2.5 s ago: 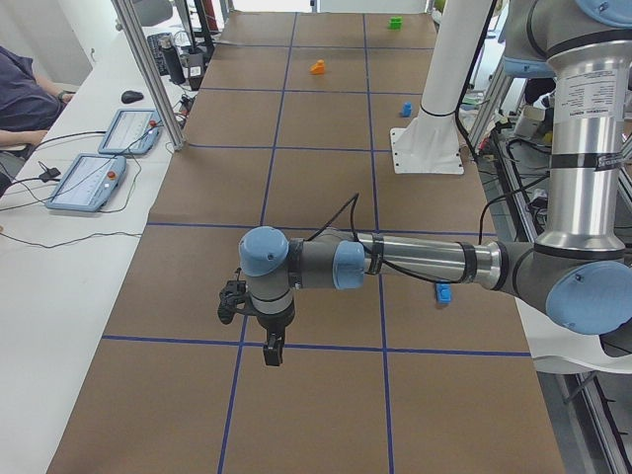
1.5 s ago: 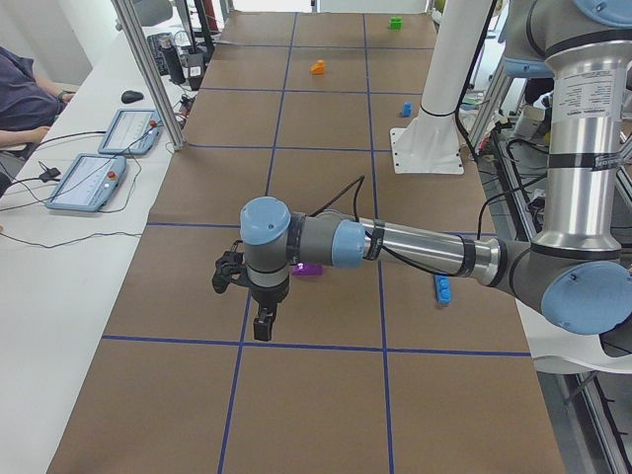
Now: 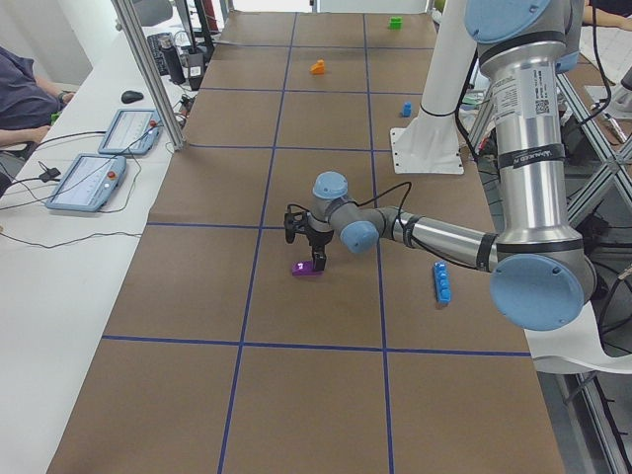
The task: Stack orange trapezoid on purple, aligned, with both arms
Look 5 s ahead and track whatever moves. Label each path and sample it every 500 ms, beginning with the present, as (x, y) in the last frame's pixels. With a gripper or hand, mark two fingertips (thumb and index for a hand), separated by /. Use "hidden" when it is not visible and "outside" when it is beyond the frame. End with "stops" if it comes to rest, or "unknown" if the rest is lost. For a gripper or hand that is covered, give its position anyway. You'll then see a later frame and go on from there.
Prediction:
purple trapezoid block: (306, 269) (306, 265) (306, 261) (306, 258) (298, 199) (289, 141) (286, 137) (288, 139) (291, 142) stops
robot's left gripper: (314, 270)/(312, 247) (314, 274)/(312, 252) (313, 275)/(313, 260) (314, 257)/(314, 249) (301, 197)/(303, 190) (293, 146)/(297, 140) (289, 141)/(293, 136) (292, 143)/(296, 138) (295, 146)/(298, 141) (296, 149)/(300, 142) (288, 142)/(296, 128)

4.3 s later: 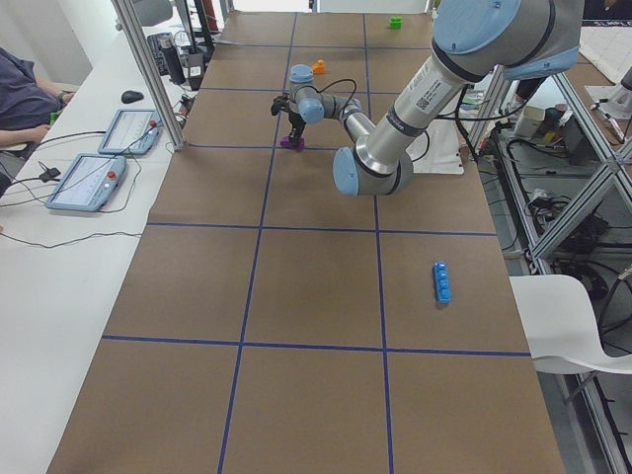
robot's left gripper: (296, 148)/(299, 143) (292, 148)/(300, 135) (285, 133)/(293, 118) (285, 123)/(293, 108) (285, 131)/(293, 115) (285, 136)/(293, 121) (285, 139)/(293, 124) (286, 140)/(294, 124) (286, 140)/(294, 124) (285, 144)/(293, 128) (277, 176)/(287, 159)
robot's right gripper: (311, 10)/(313, 5) (311, 9)/(312, 4) (309, 15)/(310, 8) (313, 36)/(314, 30) (320, 56)/(319, 48) (322, 69)/(321, 60) (320, 74)/(318, 65) (320, 74)/(319, 67) (321, 73)/(320, 69) (315, 69)/(315, 65) (301, 79)/(302, 75)

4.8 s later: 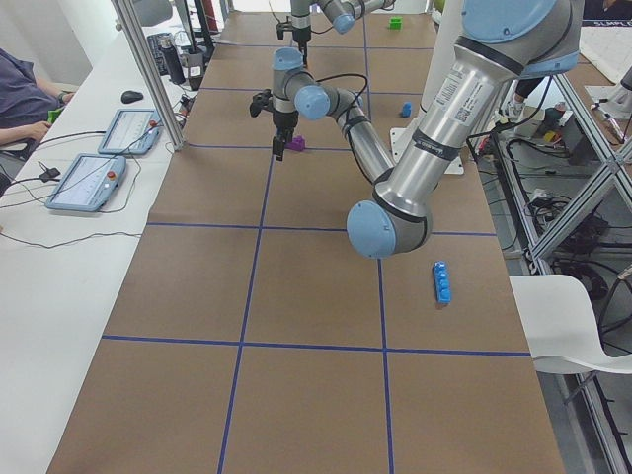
green-handled reacher tool: (53, 116) (53, 116) (53, 116) (53, 116) (53, 116) (53, 116) (53, 116) (53, 115) (54, 114) (54, 113) (43, 84)
hand on the right: (69, 99)/(74, 97) (69, 99)/(74, 97) (69, 99)/(74, 97) (69, 99)/(74, 97) (69, 99)/(74, 97) (69, 99)/(74, 97) (69, 99)/(74, 97) (69, 99)/(74, 97) (68, 99)/(74, 97) (67, 99)/(73, 97) (43, 75)/(44, 76)
robot's left gripper: (280, 160)/(289, 143) (271, 207)/(284, 187) (268, 233)/(282, 212) (269, 236)/(283, 215) (270, 238)/(284, 216) (272, 240)/(287, 218) (272, 240)/(286, 218) (272, 241)/(286, 219) (271, 241)/(285, 218) (260, 275)/(278, 249) (269, 316)/(283, 284)
robot's right gripper: (305, 72)/(305, 68) (298, 102)/(299, 97) (295, 127)/(298, 122) (295, 134)/(298, 130) (296, 137)/(299, 132) (296, 138)/(299, 134) (295, 142)/(298, 137) (294, 143)/(299, 135) (291, 133)/(299, 122) (291, 90)/(296, 80) (288, 44)/(288, 35)

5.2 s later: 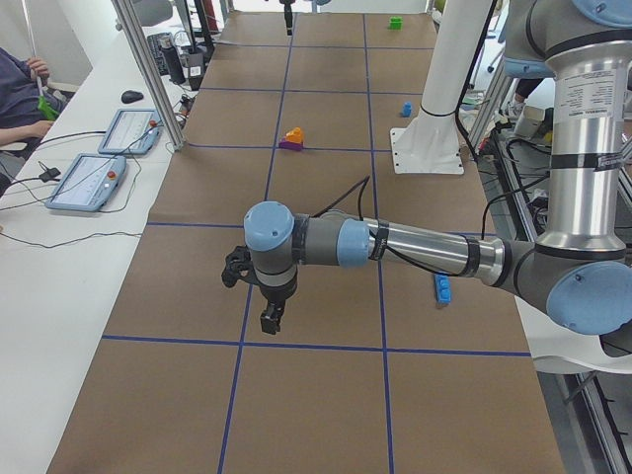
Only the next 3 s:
green-handled reacher tool: (37, 69) (24, 61) (12, 53) (7, 32) (9, 28) (15, 32) (18, 34)
hand on the right: (31, 62)/(29, 66) (20, 45)/(17, 49) (11, 29)/(6, 33) (9, 29)/(4, 27) (9, 31)/(4, 28) (10, 33)/(4, 32) (10, 35)/(4, 35)
robot's left gripper: (277, 333)/(290, 299) (278, 348)/(289, 311) (282, 365)/(292, 327) (282, 361)/(292, 325) (283, 355)/(294, 320) stops
robot's right gripper: (291, 31)/(290, 22) (299, 9)/(299, 1) (309, 4)/outside (312, 5)/outside stops

